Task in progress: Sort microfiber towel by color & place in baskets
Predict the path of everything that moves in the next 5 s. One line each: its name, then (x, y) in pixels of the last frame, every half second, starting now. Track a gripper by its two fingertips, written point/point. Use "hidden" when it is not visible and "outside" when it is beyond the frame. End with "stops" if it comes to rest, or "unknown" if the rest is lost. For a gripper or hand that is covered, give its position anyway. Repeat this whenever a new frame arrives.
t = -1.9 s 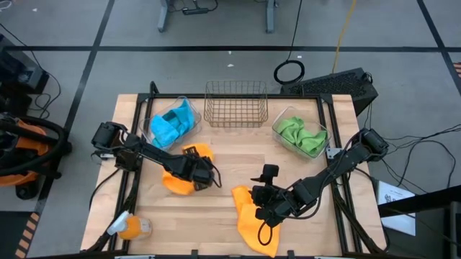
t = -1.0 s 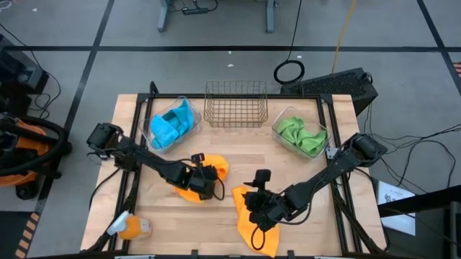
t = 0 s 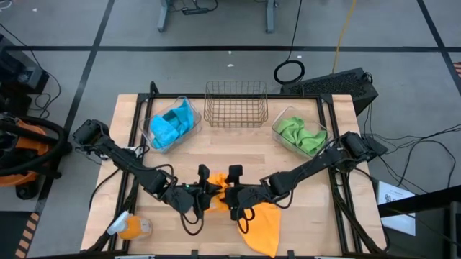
orange microfiber towel: (219, 191) (222, 188) (228, 186) (227, 191) (228, 189) (228, 188) (231, 175) (236, 154) (236, 157) (237, 160) (236, 162)
robot's left gripper: (224, 188)/(224, 189) (224, 184)/(224, 189) (209, 180)/(210, 196) (215, 184)/(218, 201) (224, 178)/(227, 195) (227, 181)/(228, 188) (229, 175)/(230, 177) (232, 149)/(233, 150) (234, 152)/(234, 153) (235, 158)/(235, 159) (235, 159)/(235, 161)
robot's right gripper: (217, 198)/(217, 184) (217, 188)/(217, 187) (226, 184)/(226, 182) (223, 189)/(223, 187) (222, 189)/(222, 187) (222, 188)/(222, 187) (229, 185)/(230, 174) (251, 179)/(255, 163) (237, 179)/(242, 159) (233, 169)/(236, 148) (236, 164)/(236, 157)

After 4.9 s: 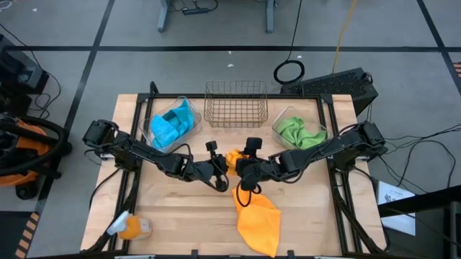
orange microfiber towel: (236, 162) (237, 155) (245, 118) (248, 97) (248, 95) (249, 98) (248, 102) (247, 106) stops
robot's left gripper: (235, 159)/(235, 161) (233, 155)/(235, 164) (223, 152)/(228, 166) (223, 154)/(229, 168) (223, 154)/(229, 168) (224, 155)/(229, 170) (224, 156)/(229, 170) (225, 157)/(230, 172) (229, 166)/(231, 181) (233, 173)/(235, 189) (236, 176)/(237, 192)
robot's right gripper: (235, 164)/(237, 153) (239, 157)/(239, 155) (248, 121)/(248, 120) (252, 89)/(252, 88) (252, 90)/(252, 89) (252, 99)/(252, 97) (253, 100)/(256, 90) (253, 106)/(258, 93) (258, 115)/(265, 101) (268, 187)/(268, 171) (268, 213)/(269, 197)

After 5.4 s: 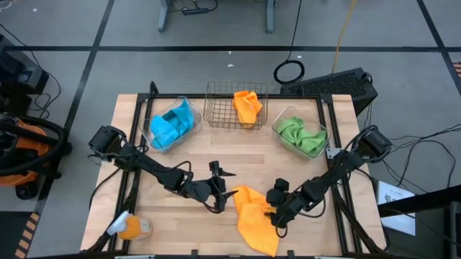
orange microfiber towel: (257, 220) (255, 216) (251, 209) (248, 199) (247, 195) (248, 199) (251, 209) (250, 202) (251, 193) (252, 186) (253, 184)
robot's left gripper: (236, 176)/(238, 191) (236, 176)/(238, 191) (239, 173)/(241, 189) (244, 179)/(245, 195) (246, 186)/(244, 202) (250, 182)/(249, 195) (248, 204)/(248, 205) (247, 201)/(247, 201) (248, 189)/(248, 190) (249, 186)/(249, 187) (249, 185)/(249, 186)
robot's right gripper: (265, 214)/(267, 197) (264, 207)/(265, 200) (258, 202)/(257, 201) (253, 190)/(253, 190) (252, 189)/(251, 189) (252, 189)/(252, 189) (254, 197)/(254, 191) (268, 198)/(269, 183) (266, 211)/(268, 195) (269, 207)/(272, 191) (269, 200)/(274, 185)

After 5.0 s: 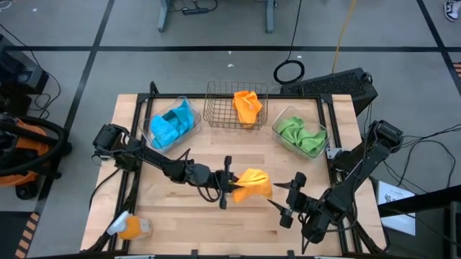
orange microfiber towel: (253, 184) (253, 181) (251, 182) (249, 183) (248, 183) (247, 170) (251, 145) (246, 95) (225, 92) (226, 101) (222, 107)
robot's left gripper: (249, 185)/(249, 186) (249, 180)/(249, 181) (249, 174)/(249, 175) (250, 180)/(250, 181) (250, 187)/(250, 188) (247, 174)/(247, 178) (224, 149)/(228, 161) (222, 144)/(226, 155) (227, 147)/(230, 160) stops
robot's right gripper: (269, 200)/(274, 185) (266, 203)/(271, 188) (268, 206)/(271, 194) (259, 190)/(268, 174) (245, 190)/(251, 174) (246, 182)/(246, 181) (253, 142)/(253, 142) (247, 99)/(247, 99) (230, 95)/(230, 94) (232, 104)/(234, 102) (235, 110)/(241, 105)

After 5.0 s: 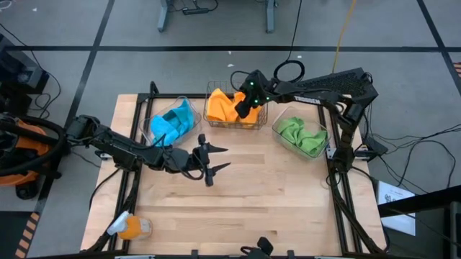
robot's left gripper: (228, 150)/(230, 163) (227, 149)/(230, 162) (229, 166)/(229, 167) (222, 167)/(222, 167) (209, 162)/(209, 162) (199, 161)/(199, 161) (194, 160)/(194, 160) (194, 160)/(194, 160) (193, 160)/(193, 160) (190, 155)/(190, 155) (183, 156)/(183, 156)
robot's right gripper: (235, 110)/(241, 105) (248, 126)/(251, 119) (268, 164)/(268, 162) (279, 178)/(279, 178) (289, 180)/(289, 180) (295, 182)/(295, 182) (300, 181)/(300, 181) (300, 184)/(300, 184) (298, 182)/(298, 182) (295, 176)/(295, 176) (295, 176)/(295, 176)

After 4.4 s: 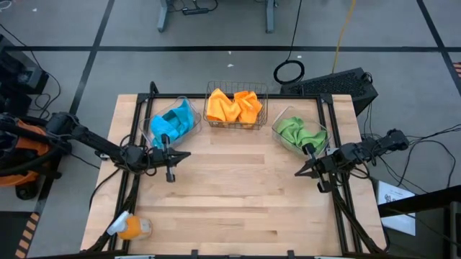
robot's left gripper: (191, 155)/(191, 155) (184, 156)/(184, 156) (179, 157)/(179, 157) (179, 159)/(179, 159) (180, 154)/(180, 154) stops
robot's right gripper: (295, 176)/(295, 176) (295, 176)/(295, 176) (295, 176)/(295, 176) (292, 168)/(292, 168) (290, 161)/(290, 161) (290, 161)/(290, 161) (290, 160)/(290, 160) (289, 156)/(289, 156) stops

